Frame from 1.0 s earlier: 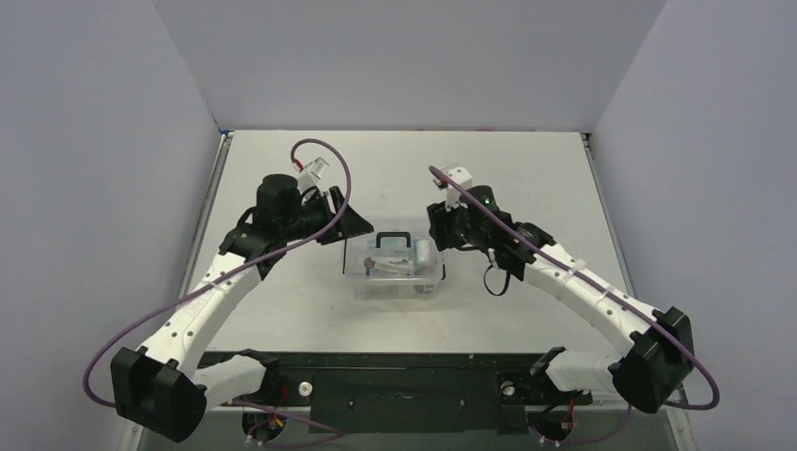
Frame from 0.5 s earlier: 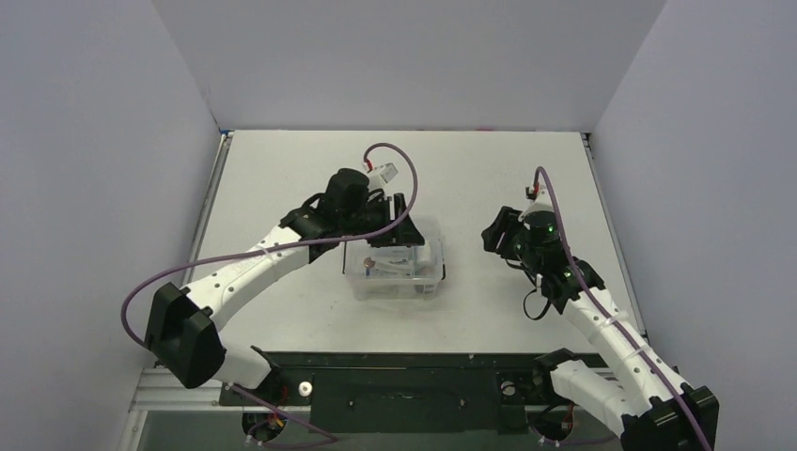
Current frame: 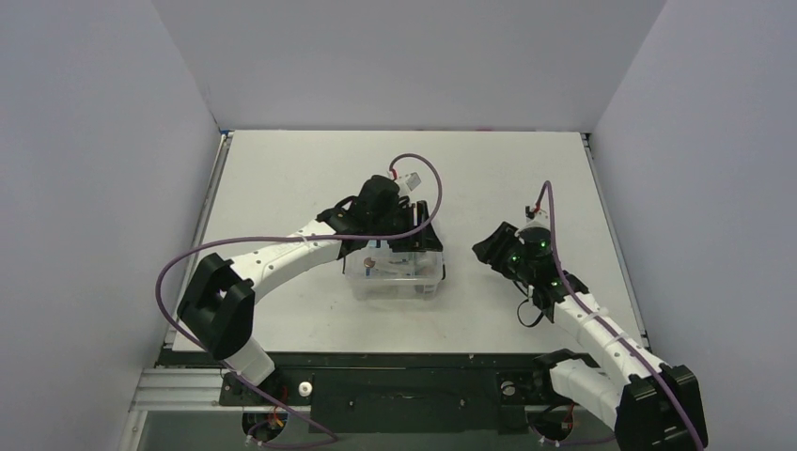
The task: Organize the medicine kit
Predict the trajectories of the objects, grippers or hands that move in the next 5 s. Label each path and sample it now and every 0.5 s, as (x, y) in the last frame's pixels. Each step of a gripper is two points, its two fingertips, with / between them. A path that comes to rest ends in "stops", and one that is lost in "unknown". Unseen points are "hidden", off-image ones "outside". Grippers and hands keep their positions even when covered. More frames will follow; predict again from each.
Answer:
robot's left gripper: (428, 248)/(442, 247) (432, 246)/(437, 245) (428, 247)/(430, 247) stops
robot's right gripper: (476, 247)/(484, 252) (457, 248)/(462, 252) (447, 252)/(450, 257) (439, 255)/(440, 256) (445, 255)/(445, 255) (453, 251)/(453, 252) (449, 248)/(452, 250) (445, 249)/(448, 250) (445, 249)/(448, 251) (444, 249)/(448, 251) (436, 248)/(440, 249)

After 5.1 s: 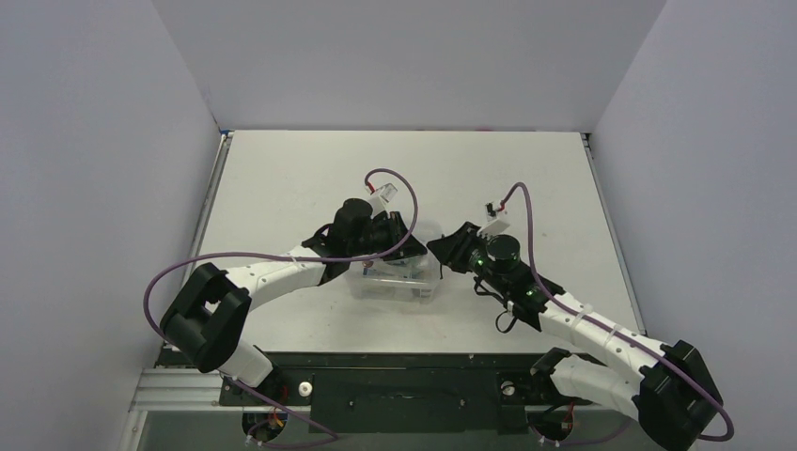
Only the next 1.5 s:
robot's left gripper: (424, 251)/(426, 251) (424, 251)/(425, 251) (401, 251)/(412, 250) (353, 237)/(374, 237)
robot's right gripper: (430, 244)/(433, 246) (433, 243)/(438, 245) (458, 229)/(479, 234) (487, 237)/(516, 244)

